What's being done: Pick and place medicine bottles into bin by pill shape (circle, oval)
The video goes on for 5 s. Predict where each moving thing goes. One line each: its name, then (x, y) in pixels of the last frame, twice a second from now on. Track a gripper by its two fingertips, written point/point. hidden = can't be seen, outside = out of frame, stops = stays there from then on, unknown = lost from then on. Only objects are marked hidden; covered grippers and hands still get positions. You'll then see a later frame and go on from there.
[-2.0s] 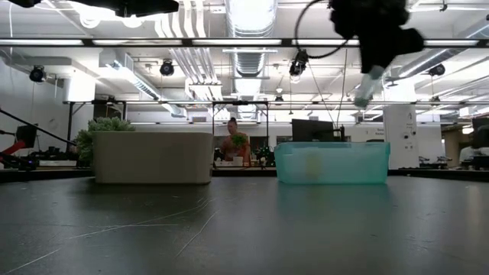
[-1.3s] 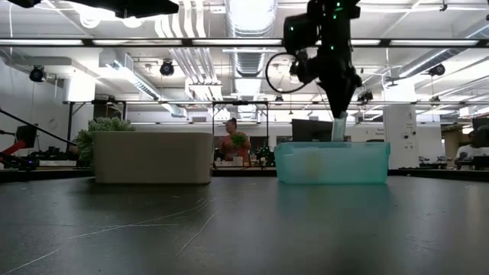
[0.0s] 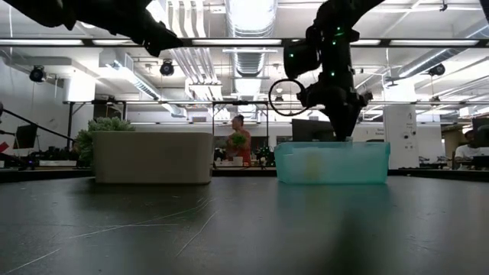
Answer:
clear medicine bottle: (348, 154) (345, 163) stops
left gripper: (183, 43)/(182, 45) (184, 42)/(183, 44) (192, 28)/(189, 32) (200, 15)/(195, 20) (208, 1)/(202, 8) outside outside outside (407, 26)/(404, 31) (412, 37)/(409, 41) (435, 41)/(432, 45)
right gripper: (342, 142)/(348, 143) (343, 150)/(348, 150) (338, 126)/(342, 127) (334, 101)/(337, 103) (329, 76)/(332, 79) outside outside outside outside outside outside

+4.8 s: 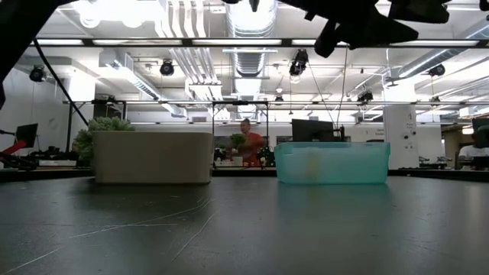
left gripper: (418, 33)/(416, 37) (452, 51)/(449, 55) (454, 58)/(451, 62) (469, 60)/(466, 65) (467, 35)/(462, 40) (397, 29)/(392, 36) (338, 6)/(335, 12) (299, 4)/(296, 10) (270, 2)/(267, 7) (241, 0)/(238, 5) (239, 5)/(237, 11)

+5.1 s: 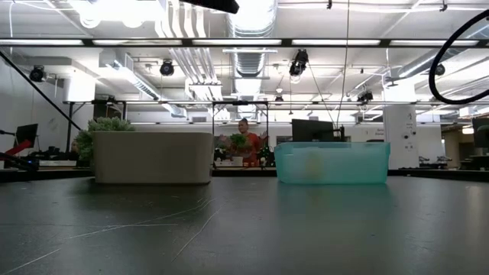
clear medicine bottle: hidden hidden (393, 60) (345, 92) (352, 141) (345, 155) (337, 162) stops
left gripper: (238, 6)/(236, 12) (217, 8)/(215, 13) (202, 21)/(201, 24) (200, 37)/(199, 40) (200, 37)/(199, 40) (200, 35)/(199, 38) (200, 35)/(199, 38) (197, 47)/(195, 50) (182, 87)/(179, 91) stops
right gripper: outside outside (386, 45)/(404, 48) (341, 82)/(353, 86) (349, 132)/(356, 133) (341, 145)/(348, 146) (336, 145)/(342, 145) (320, 111)/(324, 112) (282, 64)/(286, 71) (301, 65)/(304, 70) (321, 66)/(323, 69)

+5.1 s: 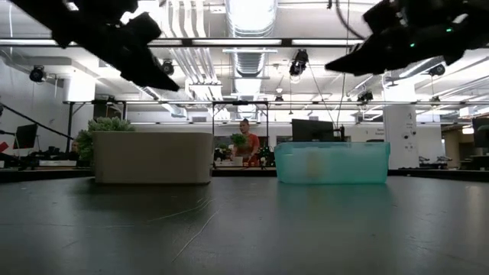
left gripper: (180, 88)/(177, 91) (152, 57)/(151, 60) (131, 49)/(130, 52) (129, 58)/(128, 62) (131, 64)/(130, 68) (133, 70)/(132, 73) stops
right gripper: (325, 66)/(326, 69) (361, 46)/(362, 49) (386, 34)/(388, 37) (378, 62)/(380, 65) (377, 64)/(378, 68) stops

